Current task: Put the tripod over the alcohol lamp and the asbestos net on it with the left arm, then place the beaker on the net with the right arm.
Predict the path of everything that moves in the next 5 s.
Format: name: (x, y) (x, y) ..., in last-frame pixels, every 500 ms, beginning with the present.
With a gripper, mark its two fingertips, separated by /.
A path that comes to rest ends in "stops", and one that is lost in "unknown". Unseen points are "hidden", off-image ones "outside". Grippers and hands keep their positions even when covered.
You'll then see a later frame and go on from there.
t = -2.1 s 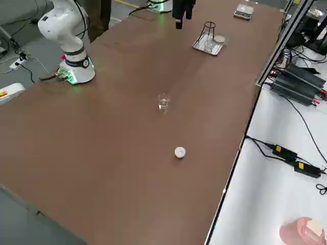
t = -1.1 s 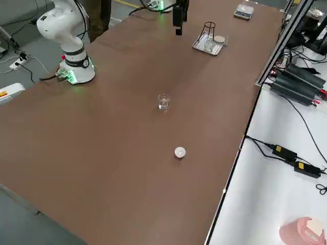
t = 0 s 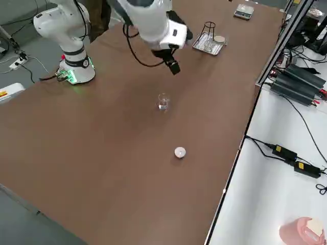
glass alcohol lamp: (209, 44) (209, 44) (209, 44) (209, 44) (209, 44) (209, 44) (209, 44) (209, 44) (209, 44) (212, 39) (204, 38)
left gripper: (176, 73)/(174, 60) (173, 89)/(168, 77) (171, 105)/(163, 94) (169, 115)/(159, 103) (168, 114)/(157, 103) (167, 113)/(156, 103) (167, 112)/(155, 102) (168, 112)/(157, 102) stops
right gripper: outside outside outside (214, 34)/(216, 31) (213, 37)/(215, 34) (211, 40)/(213, 37) (211, 41)/(212, 38) (211, 41)/(212, 39) (211, 40)/(213, 38) (214, 36)/(215, 34) (206, 34)/(207, 32)

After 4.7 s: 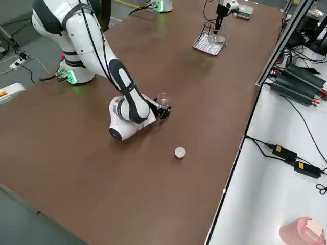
glass alcohol lamp: (213, 37) (199, 38) (191, 43) (185, 50) (179, 57) stops
left gripper: (170, 110)/(157, 100) (169, 109)/(157, 99) (169, 108)/(157, 98) (169, 106)/(157, 97) (169, 105)/(158, 96) stops
right gripper: (215, 34)/(216, 32) (200, 34)/(201, 32) (192, 39)/(193, 37) (186, 46)/(187, 44) (180, 53)/(181, 51) (181, 53)/(182, 50) (181, 54)/(182, 49) (199, 42)/(200, 38) (211, 32)/(213, 29) (211, 30)/(212, 27) (210, 27)/(211, 25)

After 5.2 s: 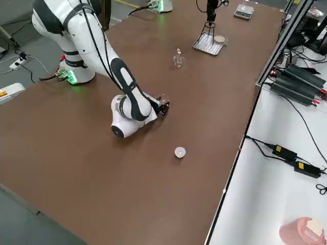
black metal tripod: (208, 32) (207, 32) (207, 32) (203, 33) (197, 35) (192, 37) (186, 43) (181, 49) (180, 52) (179, 53) (179, 54)
right gripper: (210, 26)/(211, 24) (209, 26)/(210, 24) (208, 25)/(209, 24) (203, 26)/(204, 25) (198, 27)/(199, 26) (192, 28)/(193, 27) (187, 34)/(188, 33) (182, 41)/(183, 40) (181, 43)/(182, 42) (180, 46)/(181, 45) (180, 47)/(181, 46)

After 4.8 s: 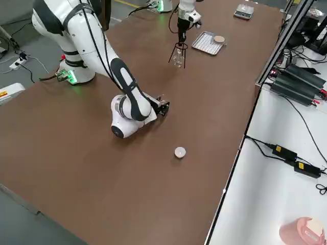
right gripper: (180, 46)/(181, 45) (180, 47)/(181, 46) (180, 48)/(181, 47) (180, 48)/(181, 47) (180, 48)/(181, 47) (180, 48)/(181, 47) (181, 50)/(182, 47) (191, 45)/(192, 41) (207, 35)/(208, 31) (223, 25)/(224, 23) (234, 20)/(236, 18)

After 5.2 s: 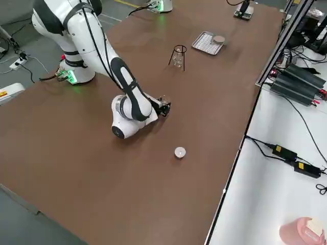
right gripper: (239, 18)/(240, 16) (238, 23)/(238, 21) (236, 27)/(235, 24) (233, 31)/(231, 27) (230, 34)/(228, 30) (228, 36)/(227, 33) (228, 37)/(227, 34) (227, 37)/(226, 36) (229, 36)/(228, 35) (231, 33)/(230, 32) (232, 30)/(231, 28)

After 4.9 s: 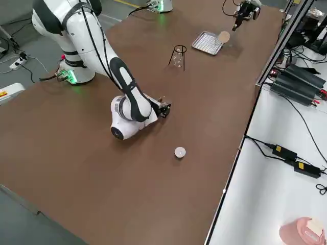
asbestos wire net: (224, 37) (217, 30) (208, 29) (197, 32) (188, 36) (182, 42) (179, 46) stops
right gripper: (234, 31)/(232, 30) (228, 25)/(227, 24) (220, 25)/(219, 23) (209, 27)/(208, 26) (200, 32)/(199, 30) (195, 38)/(194, 36) (191, 42)/(190, 40) (191, 42)/(190, 41) (191, 43)/(190, 41) stops

